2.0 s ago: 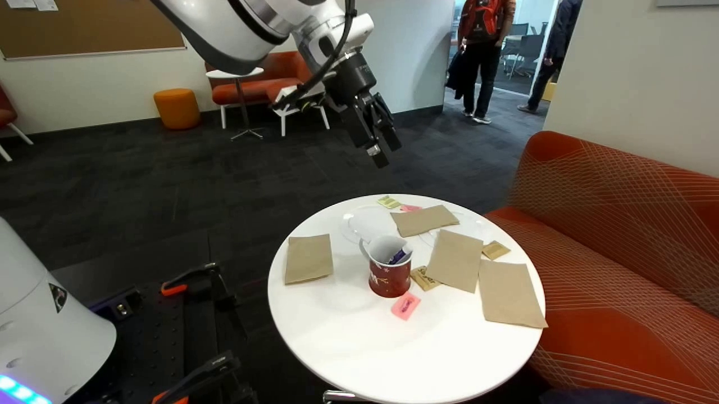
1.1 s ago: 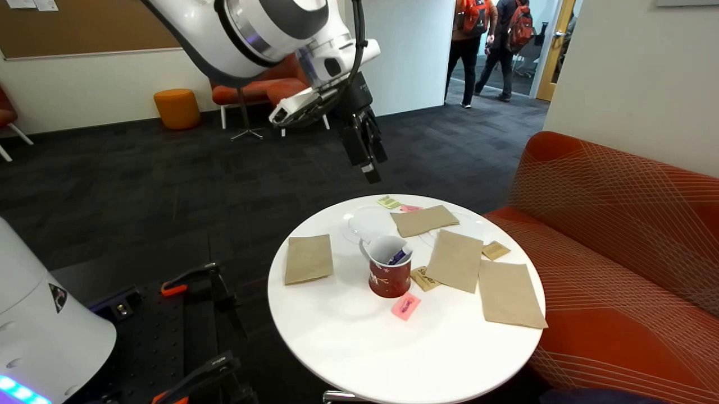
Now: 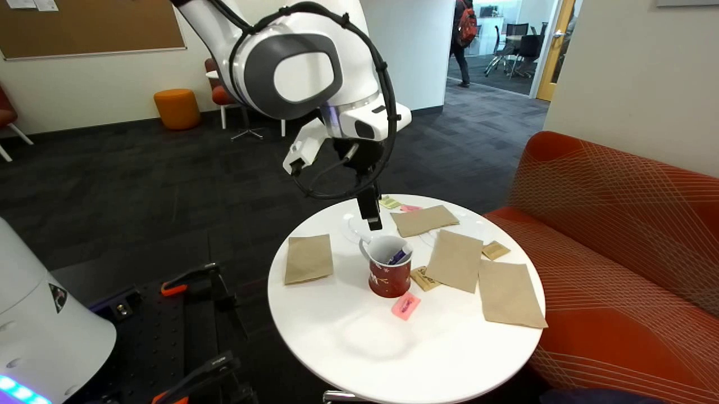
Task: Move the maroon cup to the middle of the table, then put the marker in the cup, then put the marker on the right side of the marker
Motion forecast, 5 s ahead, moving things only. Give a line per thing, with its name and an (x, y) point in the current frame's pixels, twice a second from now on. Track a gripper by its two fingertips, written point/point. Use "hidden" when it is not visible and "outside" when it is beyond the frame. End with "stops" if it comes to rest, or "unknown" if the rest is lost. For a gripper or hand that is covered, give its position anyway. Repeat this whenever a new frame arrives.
purple and white marker: (394, 261) (394, 261) (394, 261) (394, 261) (394, 261) (394, 261) (394, 261) (394, 261) (393, 251) (392, 225) (411, 214)
gripper: (378, 227)/(377, 199) (383, 235)/(381, 219) (393, 243)/(387, 227) (397, 248)/(391, 234) (397, 252)/(390, 239) (396, 255)/(389, 243) (399, 257)/(394, 248) (399, 258)/(396, 253) (399, 247)/(396, 242) (397, 212)/(393, 207) (407, 180)/(403, 175)

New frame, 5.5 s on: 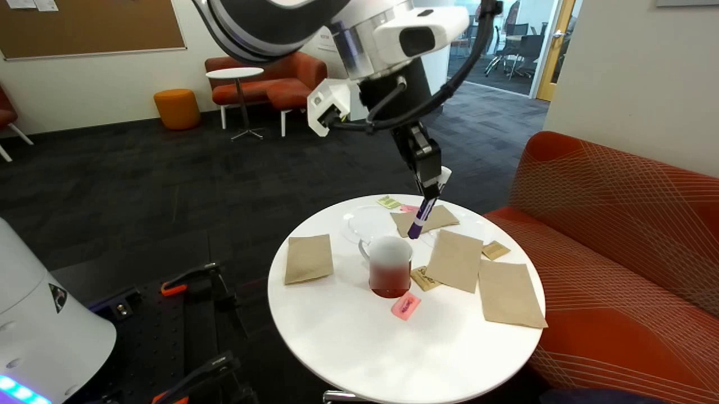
purple and white marker: (429, 203) (451, 238) (463, 267) (455, 290) (435, 311) (432, 324) (434, 325) (428, 318) (427, 317) (426, 314) (424, 311)
gripper: (433, 195)/(428, 189) (459, 229)/(452, 223) (474, 258)/(467, 251) (471, 280)/(463, 273) (451, 300)/(444, 293) (448, 315)/(441, 307) (451, 318)/(443, 310) (470, 320)/(441, 294) (495, 283)/(454, 254) (481, 236)/(439, 210) (467, 219)/(423, 193)

